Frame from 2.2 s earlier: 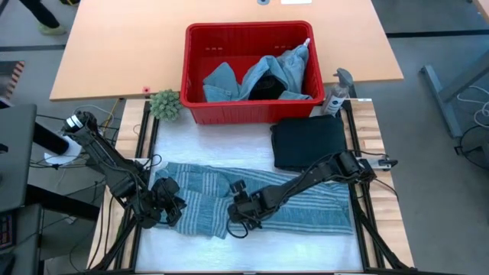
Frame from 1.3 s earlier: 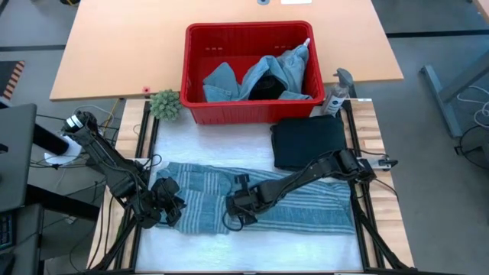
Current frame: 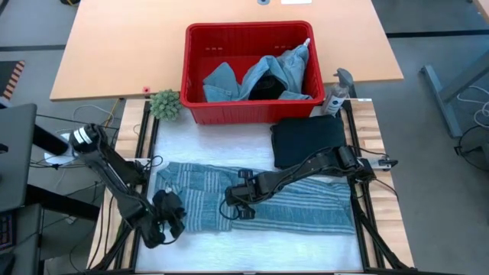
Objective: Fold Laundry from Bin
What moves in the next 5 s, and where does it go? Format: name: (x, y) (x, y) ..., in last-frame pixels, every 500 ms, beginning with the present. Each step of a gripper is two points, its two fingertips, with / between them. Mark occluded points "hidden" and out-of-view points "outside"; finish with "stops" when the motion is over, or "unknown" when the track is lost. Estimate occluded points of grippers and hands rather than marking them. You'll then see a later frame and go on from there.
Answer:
robot's left gripper: (185, 211)/(187, 214) (186, 209)/(188, 212) (186, 207)/(188, 210) (196, 205)/(197, 208) (206, 220)/(206, 220) (208, 215)/(208, 216) (203, 220)/(203, 220) (202, 215)/(202, 215) (199, 194)/(199, 194) (194, 193)/(194, 194) (188, 194)/(188, 194)
robot's right gripper: (238, 197)/(238, 195) (243, 194)/(243, 193) (246, 201)/(245, 197) (243, 200)/(242, 192) (225, 209)/(225, 208) (228, 202)/(228, 202) (234, 203)/(234, 203) (234, 200)/(234, 200) (234, 200)/(234, 200) (234, 200)/(234, 199) (266, 204)/(265, 201)

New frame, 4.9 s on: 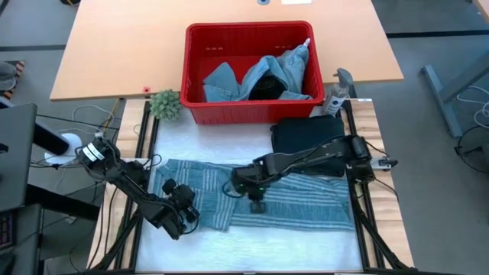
robot's left gripper: (190, 194)/(190, 194) (183, 198)/(183, 199) (175, 198)/(176, 199) (200, 180)/(201, 182) (207, 171)/(208, 175) (206, 171)/(207, 175) (213, 167)/(213, 169) (234, 171)/(234, 172) (239, 172)/(239, 172) stops
robot's right gripper: (251, 201)/(251, 198) (290, 221)/(291, 212) (317, 247)/(320, 232) (319, 255)/(330, 249) (317, 237)/(321, 224) (318, 232)/(318, 218) (319, 225)/(328, 215) (336, 204)/(348, 200) (325, 203)/(336, 198) (324, 199)/(339, 194) (323, 200)/(341, 198)

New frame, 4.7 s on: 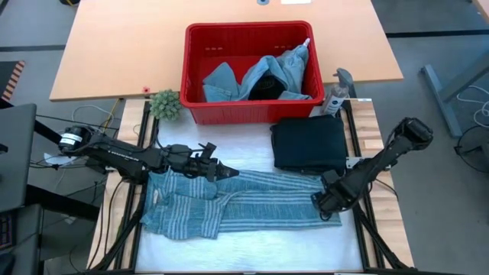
blue striped shirt: (239, 202) (239, 202) (239, 202) (239, 202) (239, 202) (239, 202) (239, 202) (236, 201) (233, 201) (231, 201) (228, 201)
robot's left gripper: (239, 172)/(239, 173) (239, 172)/(239, 173) (239, 172)/(239, 173) (238, 174)/(238, 176) (251, 185)/(251, 186) (273, 200)/(274, 201) (277, 200)/(277, 200) (280, 196)/(280, 196) (277, 200)/(277, 200) (240, 195)/(240, 195) (232, 192)/(232, 192)
robot's right gripper: (322, 199)/(339, 193) (323, 201)/(341, 201) (320, 206)/(330, 207) (324, 205)/(325, 205) (321, 203)/(322, 203) (319, 203)/(319, 203) (318, 205)/(318, 205) (305, 199)/(306, 199) (293, 189)/(294, 189) stops

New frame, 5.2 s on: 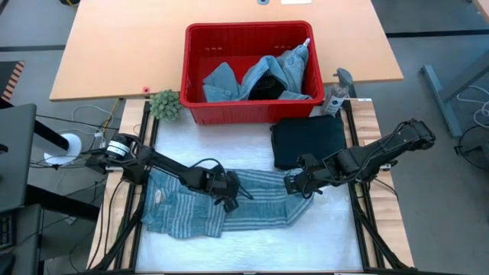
blue striped shirt: (228, 201) (230, 202) (225, 202) (222, 202) (220, 202) stops
robot's left gripper: (236, 191)/(236, 191) (244, 194)/(244, 194) (254, 188)/(254, 188) (224, 177)/(224, 177) (206, 192)/(206, 192) (205, 194)/(205, 194) (205, 194)/(205, 194) (205, 194)/(205, 194) (205, 194)/(205, 194) (200, 195)/(200, 195) (203, 190)/(203, 190)
robot's right gripper: (292, 187)/(293, 187) (289, 187)/(289, 187) (279, 186)/(280, 186) (266, 192)/(266, 191) (254, 201)/(254, 201) (243, 204)/(244, 203) (234, 204)/(235, 203) (234, 204)/(236, 202) (233, 206)/(238, 202) (234, 202)/(240, 199) (233, 182)/(233, 181)

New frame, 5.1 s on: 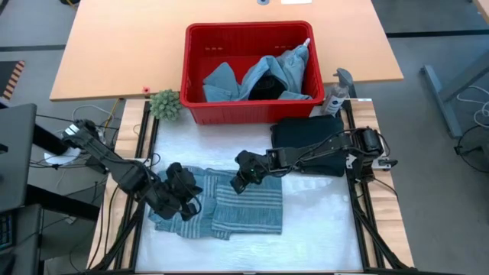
blue striped shirt: (217, 202) (217, 202) (217, 202) (217, 202) (216, 202) (215, 202) (217, 202) (218, 202) (230, 206) (248, 205) (249, 203)
robot's left gripper: (204, 191)/(204, 191) (210, 192)/(210, 192) (220, 198)/(220, 198) (238, 200)/(238, 200) (228, 199)/(228, 199) (230, 199)/(230, 199) (230, 199)/(230, 199) (232, 200)/(232, 200) (238, 190)/(238, 190) (234, 181)/(234, 181) (226, 203)/(226, 203)
robot's right gripper: (233, 181)/(233, 181) (230, 188)/(230, 188) (229, 181)/(230, 180) (259, 177)/(260, 177) (269, 207)/(270, 206) (277, 209)/(290, 204) (269, 208)/(283, 205) (275, 209)/(276, 209) (289, 212)/(289, 212) (303, 202)/(304, 202) (301, 199)/(302, 198)

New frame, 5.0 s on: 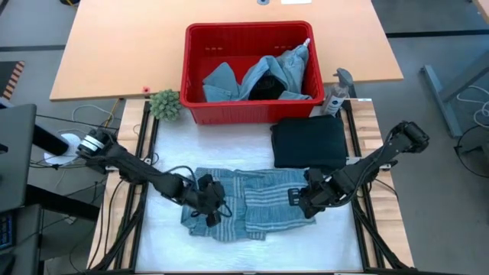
robot's left gripper: (226, 203)/(226, 203) (231, 211)/(231, 211) (240, 207)/(240, 207) (249, 193)/(249, 193) (254, 183)/(254, 183) (274, 189)/(274, 189) (266, 177)/(266, 177) (233, 174)/(233, 174) (206, 187)/(206, 187) (206, 203)/(206, 203) (217, 209)/(217, 209)
robot's right gripper: (301, 199)/(302, 198) (299, 199)/(300, 199) (292, 191)/(292, 191) (284, 186)/(285, 186) (284, 189)/(285, 189) (281, 189)/(281, 189) stops

